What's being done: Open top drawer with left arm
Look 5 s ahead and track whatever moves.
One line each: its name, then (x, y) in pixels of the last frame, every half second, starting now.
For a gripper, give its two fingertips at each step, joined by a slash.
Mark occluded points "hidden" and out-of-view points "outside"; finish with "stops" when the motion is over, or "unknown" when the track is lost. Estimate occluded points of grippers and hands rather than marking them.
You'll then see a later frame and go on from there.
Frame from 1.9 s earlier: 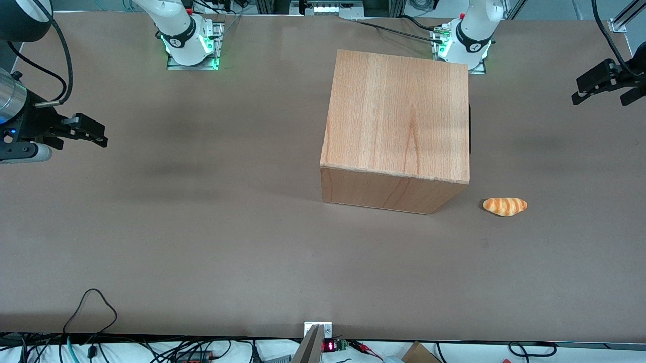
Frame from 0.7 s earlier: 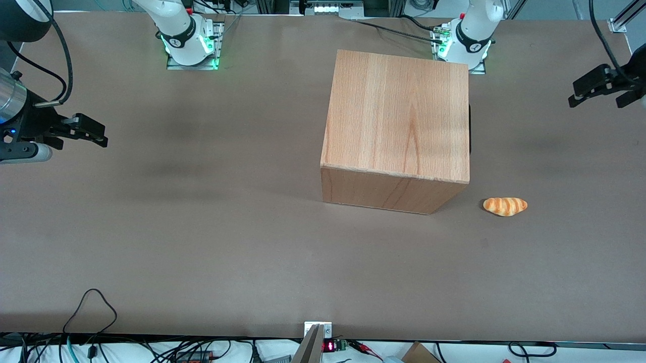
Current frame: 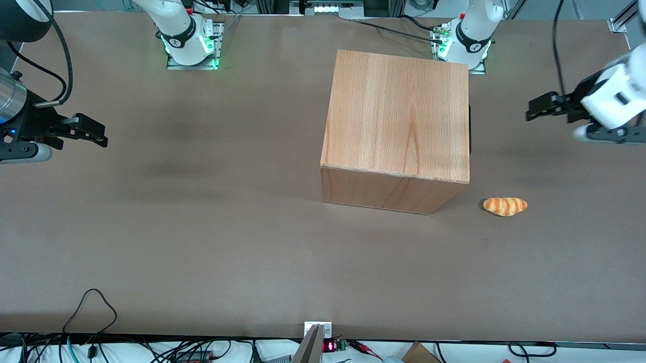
wooden top drawer with black handle: (417, 132) (417, 132) (417, 132) (417, 132) (417, 132) (417, 132) (417, 132) (419, 132) (421, 133) (423, 133) (436, 134)
right gripper: (527, 119)/(527, 113) (495, 133)/(495, 127) (478, 136)/(478, 130) (471, 135)/(471, 130) (468, 134)/(468, 129) (467, 134)/(467, 129) (466, 133)/(466, 128) (468, 134)/(468, 129) (469, 136)/(469, 130) (470, 137)/(470, 131) (485, 140)/(485, 134)

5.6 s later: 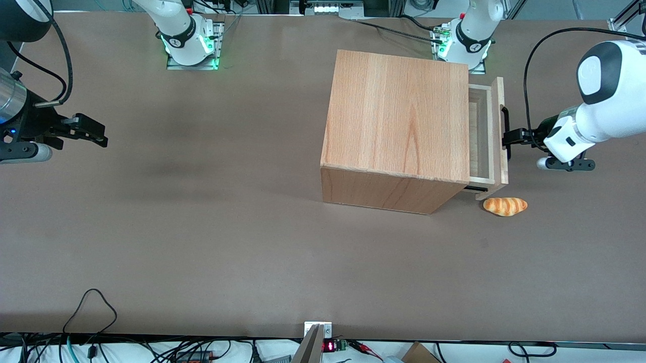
wooden top drawer with black handle: (452, 135) (465, 136) (479, 137) (484, 138) stops
right gripper: (503, 144)/(503, 138) (516, 146)/(516, 140) (531, 147)/(531, 141) (537, 148)/(537, 142) (552, 149)/(552, 143) (560, 144)/(559, 138) (559, 135)/(558, 128) (556, 123)/(555, 116) (559, 115)/(558, 108) (562, 118)/(561, 111) (560, 121)/(559, 114)

